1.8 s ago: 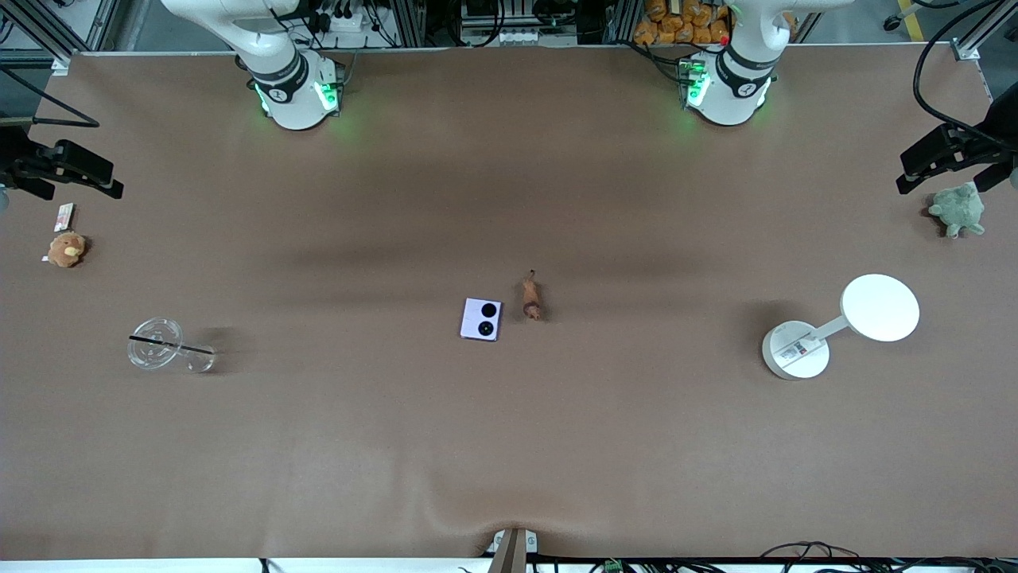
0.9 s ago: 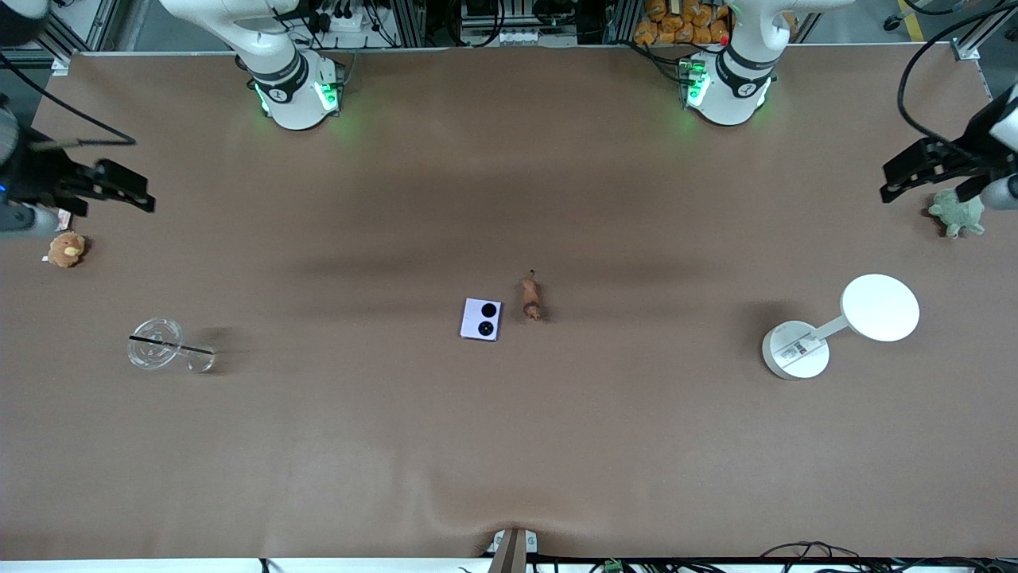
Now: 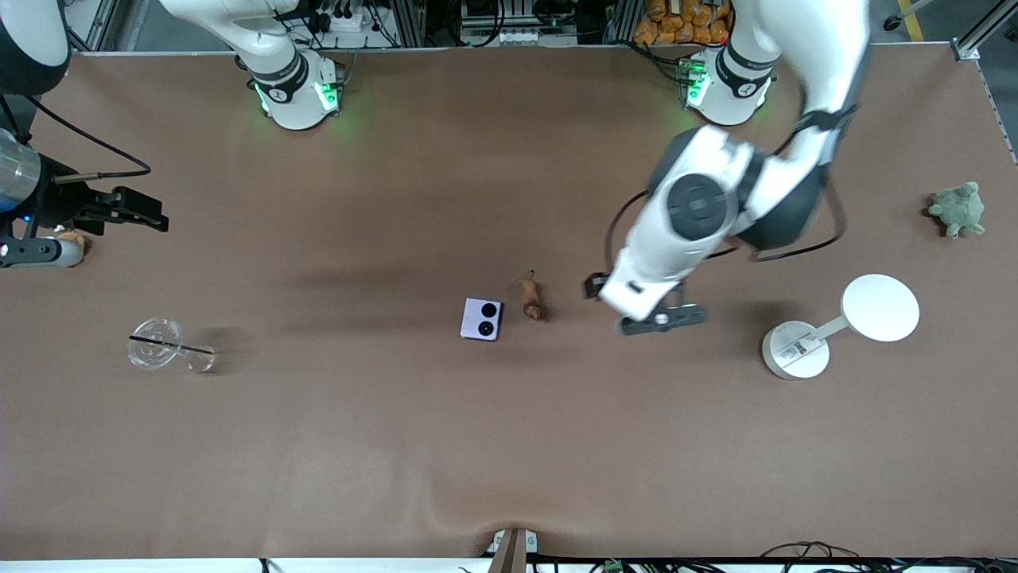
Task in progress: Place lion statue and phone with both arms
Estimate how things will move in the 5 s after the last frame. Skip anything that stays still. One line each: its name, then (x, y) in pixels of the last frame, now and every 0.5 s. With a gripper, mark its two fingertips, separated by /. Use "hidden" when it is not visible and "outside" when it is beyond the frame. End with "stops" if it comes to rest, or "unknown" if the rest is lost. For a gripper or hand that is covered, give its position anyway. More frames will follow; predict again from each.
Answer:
brown lion statue: (531, 296) hidden hidden hidden hidden (736, 332) (751, 337) stops
robot's left gripper: (597, 298)/(647, 290) (514, 318)/(557, 307) (509, 317)/(537, 310) (542, 334)/(559, 330) (664, 364)/(683, 361) (730, 359)/(749, 359) (728, 361)/(746, 362) (732, 359)/(749, 360) (723, 361)/(761, 363) (756, 345)/(809, 348) (811, 298)/(876, 298)
robot's right gripper: (107, 229)/(165, 225) (120, 244)/(177, 240) (161, 254)/(212, 254) (201, 265)/(249, 267) (304, 281)/(352, 285) (411, 311)/(454, 317) (442, 318)/(483, 322) (456, 315)/(496, 319) (459, 317)/(499, 321) stops

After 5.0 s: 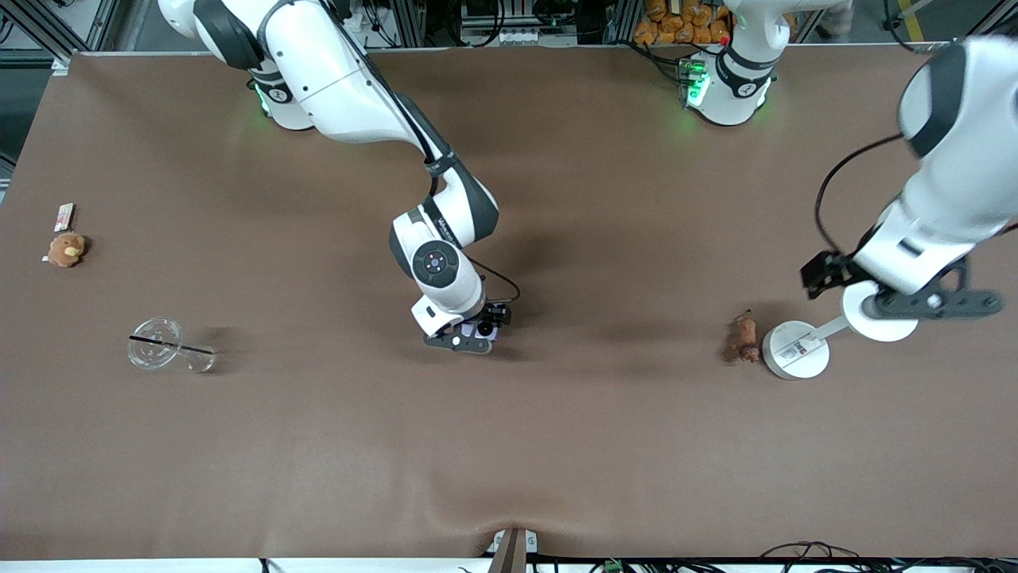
lavender flip phone: (480, 320) (382, 336) (248, 358) stops
robot's left gripper: (813, 297)/(877, 297) (853, 256)/(924, 253) (878, 224)/(950, 220) (873, 198)/(945, 194) (864, 199)/(935, 196) (863, 200)/(934, 197) (862, 201)/(932, 198) (859, 202)/(929, 199) (849, 200)/(916, 198) stops
robot's right gripper: (463, 317)/(497, 322) (360, 332)/(399, 338) (232, 356)/(269, 360) (234, 361)/(269, 363) (225, 361)/(266, 363) (188, 376)/(236, 376) (85, 290)/(147, 282) (75, 219)/(138, 215) (64, 207)/(129, 204) (69, 205)/(133, 202) (72, 204)/(136, 200)

